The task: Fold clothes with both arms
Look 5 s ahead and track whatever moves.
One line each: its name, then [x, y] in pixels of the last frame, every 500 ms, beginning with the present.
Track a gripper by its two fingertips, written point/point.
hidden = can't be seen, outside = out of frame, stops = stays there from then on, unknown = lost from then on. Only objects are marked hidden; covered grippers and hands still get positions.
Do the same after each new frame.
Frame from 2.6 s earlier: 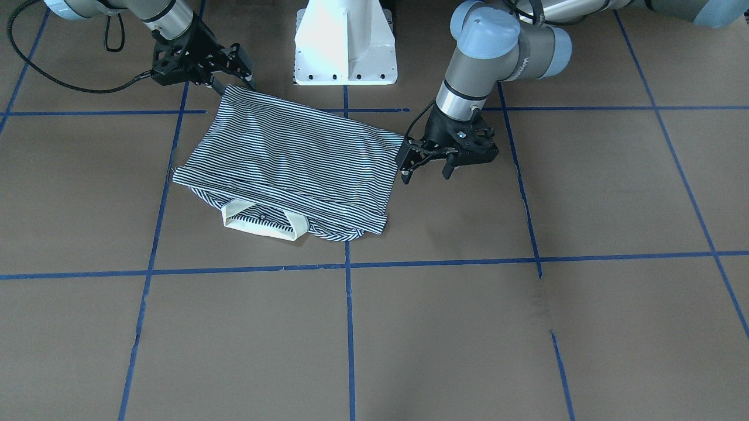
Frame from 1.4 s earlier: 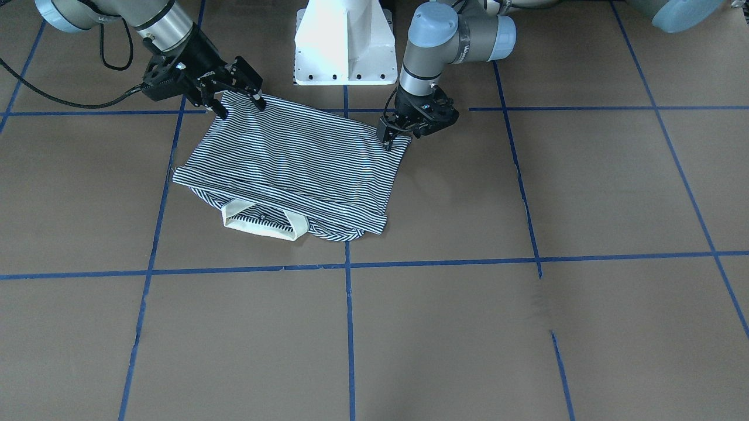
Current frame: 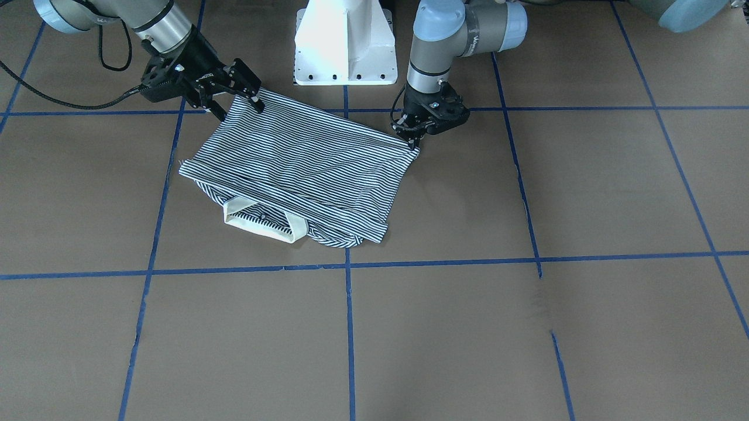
striped shirt with white collar: [301, 171] [337, 197] [373, 223] stops
robot's left gripper: [412, 148]/[411, 148] [451, 211]/[451, 212] [457, 299]/[456, 299] [459, 324]/[445, 329] [480, 301]/[436, 312] [498, 240]/[451, 245] [498, 217]/[452, 221] stops
robot's right gripper: [262, 111]/[228, 119] [261, 114]/[226, 121] [260, 116]/[225, 123] [259, 119]/[224, 125] [268, 138]/[230, 142] [318, 150]/[276, 151] [357, 151]/[319, 155] [344, 150]/[308, 153] [333, 150]/[297, 151] [331, 145]/[295, 147] [325, 147]/[289, 148]

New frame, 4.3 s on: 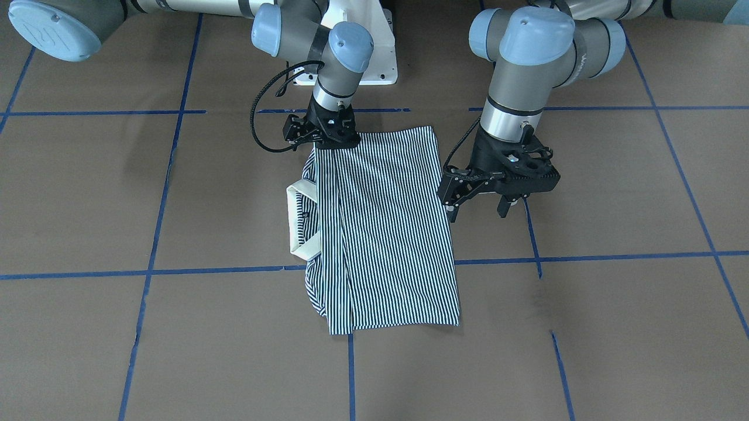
robot's right gripper: [331, 147]/[296, 149] [328, 145]/[293, 146] [319, 149]/[283, 151] [287, 151]/[249, 152] [295, 148]/[256, 153] [337, 164]/[300, 174] [334, 174]/[317, 178] [336, 169]/[319, 174] stops

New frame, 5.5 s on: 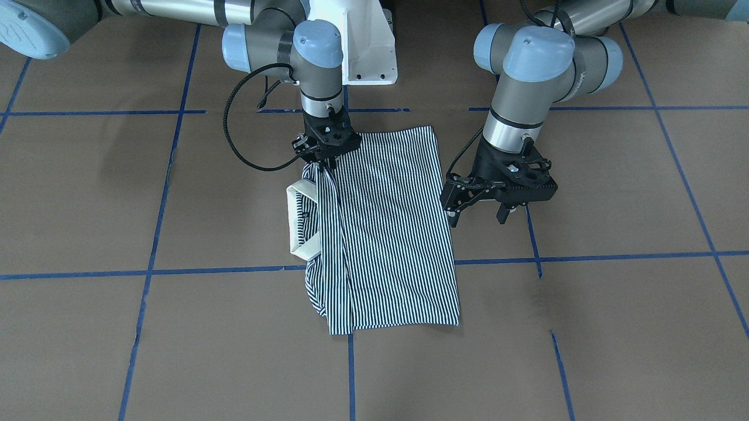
robot's right gripper: [333, 167]/[322, 171] [331, 168]/[321, 171] [327, 168]/[323, 170] [317, 171]/[317, 171] [302, 169]/[302, 169] [297, 167]/[296, 167] [310, 168]/[281, 175] [329, 192]/[288, 200] [330, 204]/[290, 212] [322, 207]/[283, 214] [318, 208]/[279, 216]

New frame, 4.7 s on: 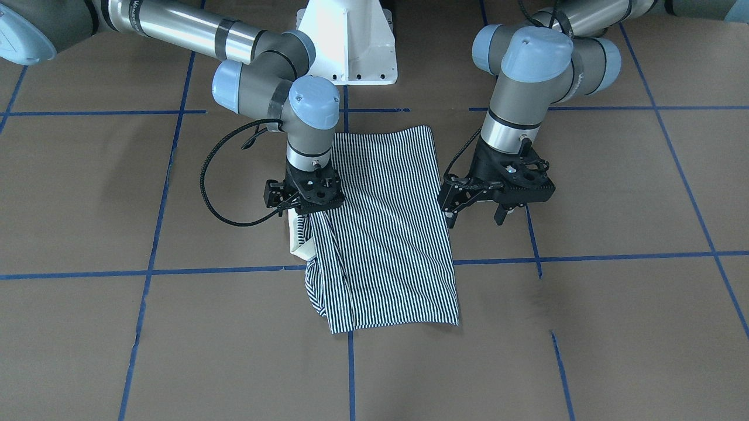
robot's right gripper: [321, 207]/[282, 214] [313, 211]/[273, 219] [274, 217]/[233, 226] [267, 227]/[222, 238] [328, 260]/[284, 272] [344, 264]/[302, 275] [341, 262]/[300, 273] [334, 268]/[293, 279] [322, 275]/[279, 286] [266, 292]/[221, 305] [267, 284]/[218, 300]

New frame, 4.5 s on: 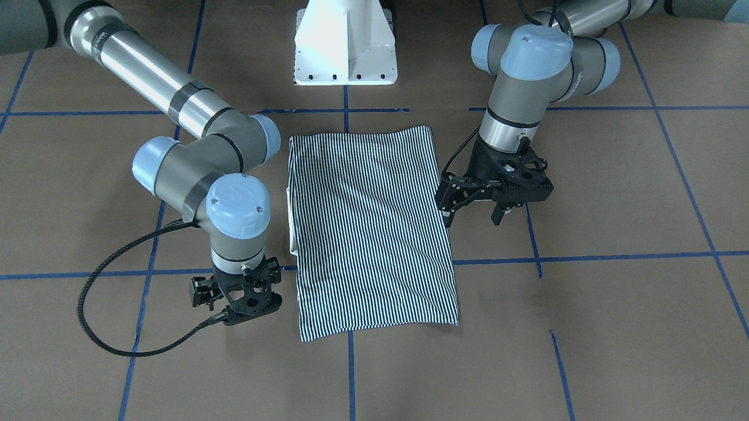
robot's left gripper: [492, 223]/[447, 225] [489, 219]/[445, 221] [452, 174]/[415, 182] [433, 135]/[403, 150] [438, 126]/[411, 144] [434, 121]/[408, 139] [437, 124]/[415, 141] [432, 129]/[418, 139] [425, 135]/[425, 135] [420, 129]/[419, 130] [420, 129]/[419, 129]
robot's right gripper: [262, 293]/[216, 306] [271, 281]/[222, 297] [280, 219]/[232, 230] [292, 189]/[246, 195] [294, 188]/[249, 194] [295, 188]/[250, 194] [295, 188]/[250, 194] [295, 188]/[249, 194] [294, 189]/[248, 195] [296, 187]/[250, 191] [321, 167]/[281, 159]

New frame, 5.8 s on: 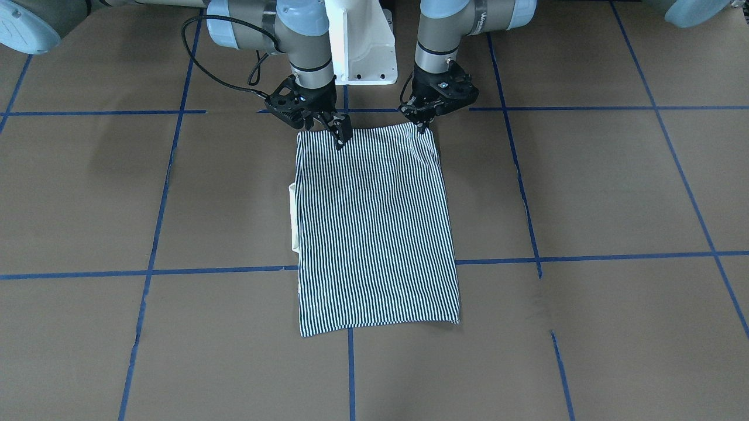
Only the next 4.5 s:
robot's right gripper: [340, 148]/[312, 130] [339, 147]/[311, 129] [342, 148]/[315, 129] [341, 151]/[314, 132] [340, 151]/[315, 134] [337, 150]/[318, 137] [330, 141]/[329, 140] [330, 142]/[328, 141] [339, 148]/[319, 134] [342, 152]/[314, 134]

